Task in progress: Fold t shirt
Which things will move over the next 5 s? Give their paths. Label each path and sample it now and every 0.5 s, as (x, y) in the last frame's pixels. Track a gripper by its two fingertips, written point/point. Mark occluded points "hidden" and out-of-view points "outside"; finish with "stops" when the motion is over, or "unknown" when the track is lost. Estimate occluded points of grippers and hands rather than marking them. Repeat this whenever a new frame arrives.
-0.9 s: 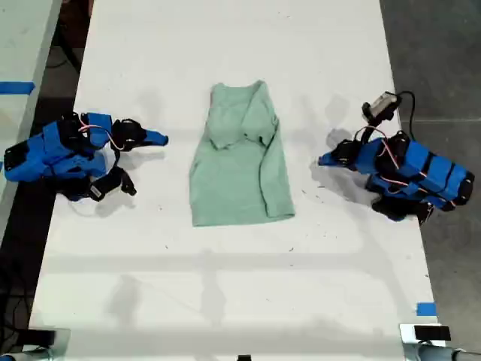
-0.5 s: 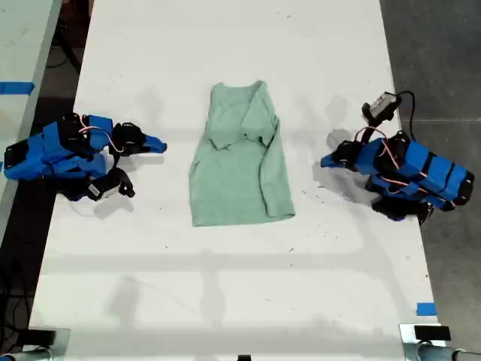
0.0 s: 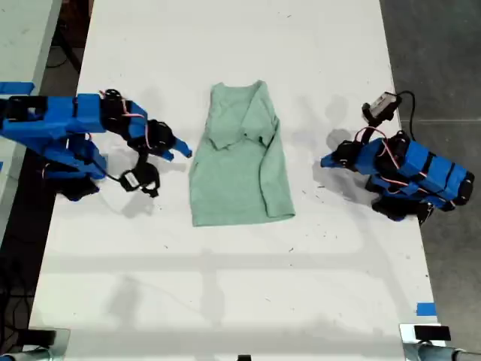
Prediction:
green t-shirt: (240, 160) (240, 160) (233, 163) (230, 164) (232, 162) (235, 159) stops
robot's left gripper: (179, 155)/(187, 154) (190, 185)/(205, 185) (192, 186)/(192, 186) (202, 178)/(202, 178) (234, 174)/(234, 174) (243, 177)/(258, 178) (220, 130)/(221, 130) (175, 149)/(175, 149) (170, 152)/(171, 152) stops

